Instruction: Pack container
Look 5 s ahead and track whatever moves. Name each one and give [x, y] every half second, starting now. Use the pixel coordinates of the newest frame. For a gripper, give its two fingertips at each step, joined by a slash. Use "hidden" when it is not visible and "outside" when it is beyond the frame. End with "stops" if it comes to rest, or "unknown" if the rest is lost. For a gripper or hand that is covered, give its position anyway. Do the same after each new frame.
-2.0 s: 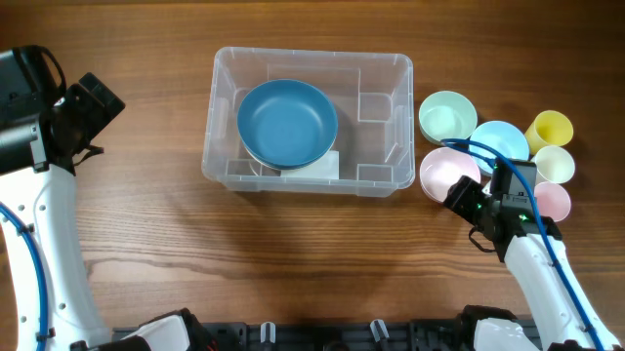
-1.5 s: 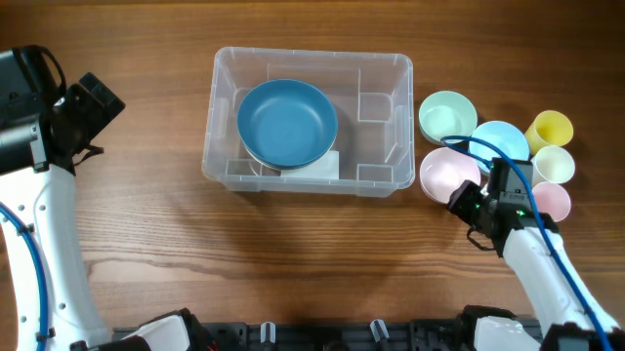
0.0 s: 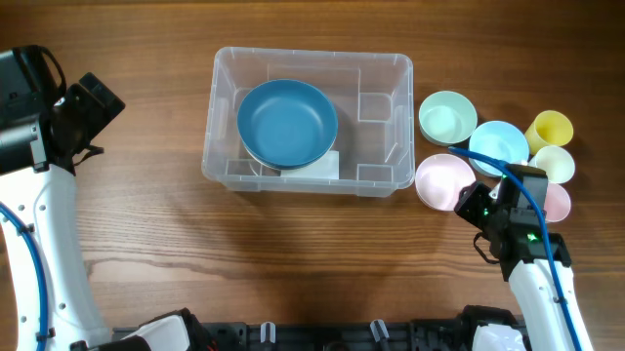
pink bowl: [444, 181] [444, 181] [443, 182] [445, 180] [460, 161] [463, 141] [419, 115] [376, 89] [366, 91] [365, 101] [363, 108]
robot's right gripper: [463, 191]/[482, 204] [458, 189]/[475, 201] [462, 196]/[464, 198] [467, 197]/[468, 198] [481, 192]/[481, 192] [503, 131]/[503, 131] [445, 89]/[445, 89] [396, 79]/[397, 79] [394, 79]/[394, 79] [385, 86]/[385, 86] [377, 86]/[402, 82]

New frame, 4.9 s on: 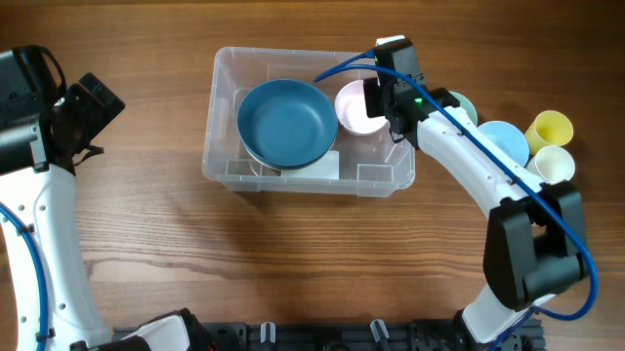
robot's right gripper: [375, 88]/[398, 84] [433, 96]/[466, 101] [504, 126]/[532, 152] [489, 147]/[504, 175] [494, 157]/[507, 191] [507, 152]/[518, 186] [499, 153]/[511, 186] [497, 156]/[507, 179] [497, 167]/[503, 180] [497, 177]/[500, 182] [497, 187]/[498, 187]

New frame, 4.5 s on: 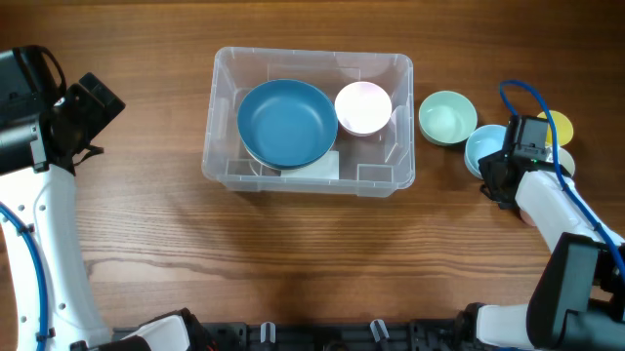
light blue bowl: [494, 152] [490, 151] [486, 149] [476, 142] [445, 112] [395, 94] [364, 98] [363, 106] stops
robot's right gripper: [497, 177]/[500, 182] [497, 187]/[498, 187] [508, 165]/[508, 165] [510, 152]/[510, 152] [493, 109]/[493, 109] [407, 80]/[408, 80] [392, 81]/[393, 81] [375, 83]/[402, 80] [445, 85]/[477, 91] [490, 110]/[522, 124] [491, 124]/[522, 138]

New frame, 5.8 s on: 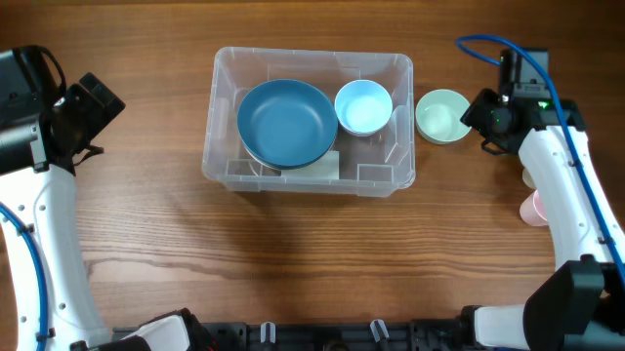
mint green bowl: [444, 116] [444, 116] [444, 116] [442, 118] [447, 114] [469, 93] [462, 82] [374, 82] [365, 100] stops
robot's right gripper: [476, 114]/[502, 131] [459, 121]/[482, 139] [457, 132]/[467, 141] [461, 137]/[462, 138] [464, 135]/[464, 135] [515, 105]/[515, 105] [494, 85]/[495, 85] [401, 80]/[402, 80] [386, 83]/[408, 83] [456, 115]/[480, 123] [543, 175]/[565, 195]

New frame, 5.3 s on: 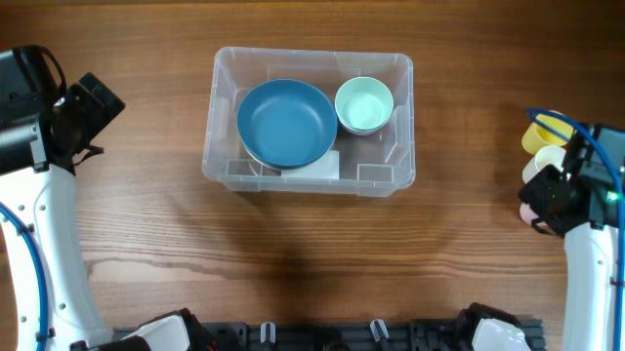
pink cup: [546, 204] [546, 204] [546, 204] [546, 204] [546, 204] [546, 204] [545, 204] [541, 206] [538, 209] [508, 178] [452, 116]
robot's right gripper: [537, 193]/[558, 212] [531, 192]/[561, 212] [526, 191]/[559, 211] [522, 179]/[566, 216] [534, 165]/[578, 199] [512, 181]/[548, 203] [513, 187]/[540, 203] [515, 198]/[528, 205] [525, 201]/[525, 202] [513, 168]/[514, 168] [462, 107]/[463, 107]

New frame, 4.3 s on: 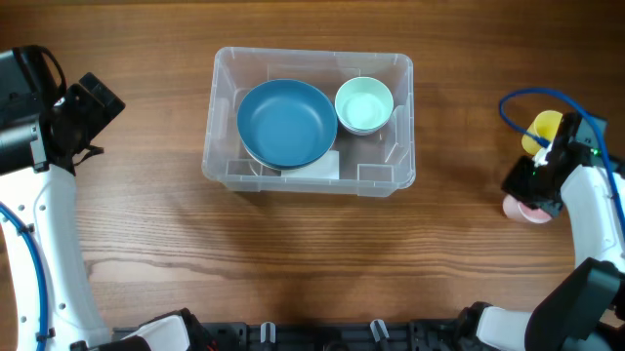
pink cup: [530, 203] [474, 141] [430, 92] hidden hidden hidden hidden hidden hidden hidden [359, 145]
robot's right gripper: [516, 192]/[517, 192] [497, 127]/[498, 127] [391, 106]/[391, 106] [354, 127]/[354, 127] [359, 141]/[359, 141] [355, 149]/[356, 149] [350, 147]/[350, 147] [346, 155]/[354, 152] [339, 157]/[359, 149] [337, 124]/[359, 115] [489, 115]/[529, 119]

